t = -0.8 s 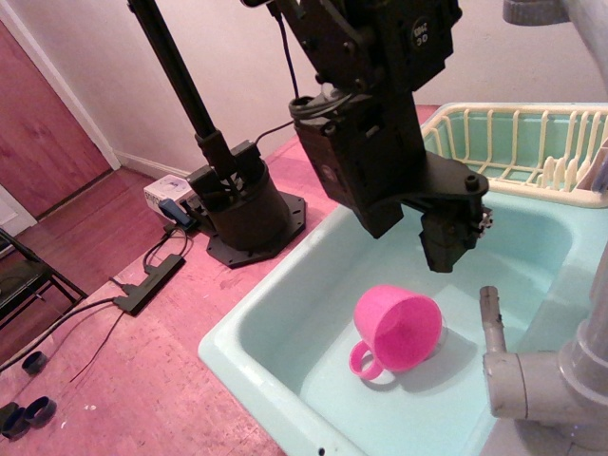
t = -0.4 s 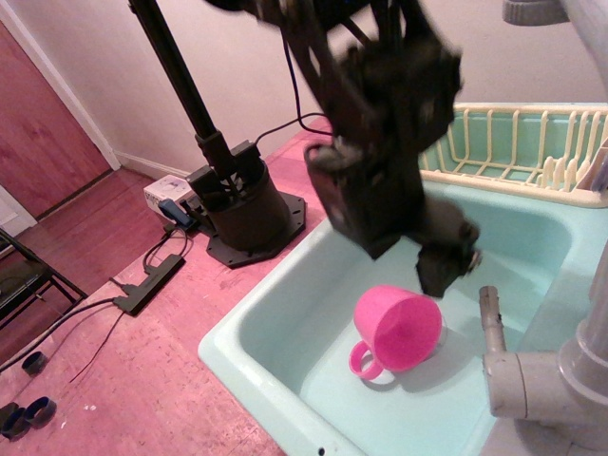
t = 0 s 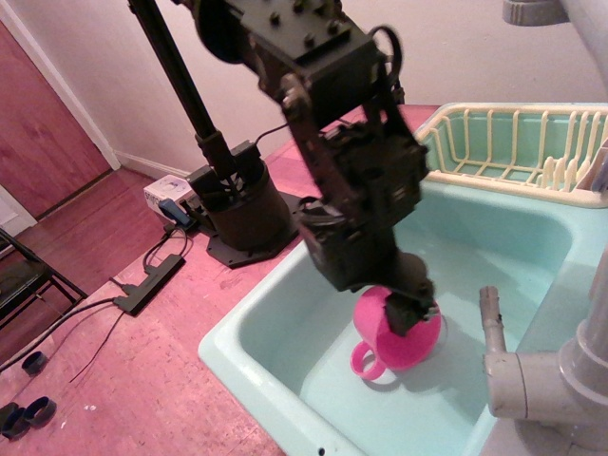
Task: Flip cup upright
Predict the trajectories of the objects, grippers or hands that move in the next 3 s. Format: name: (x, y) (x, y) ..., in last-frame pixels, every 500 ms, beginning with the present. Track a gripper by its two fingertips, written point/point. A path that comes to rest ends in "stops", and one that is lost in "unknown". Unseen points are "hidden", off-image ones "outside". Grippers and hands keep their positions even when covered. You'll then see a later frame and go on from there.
pink plastic cup: (395, 330) (393, 316) (391, 303) stops
black robot gripper: (400, 333)/(356, 291) (369, 311)/(339, 287) (337, 290)/(322, 283) (351, 258)/(302, 246) (351, 247)/(298, 234) stops

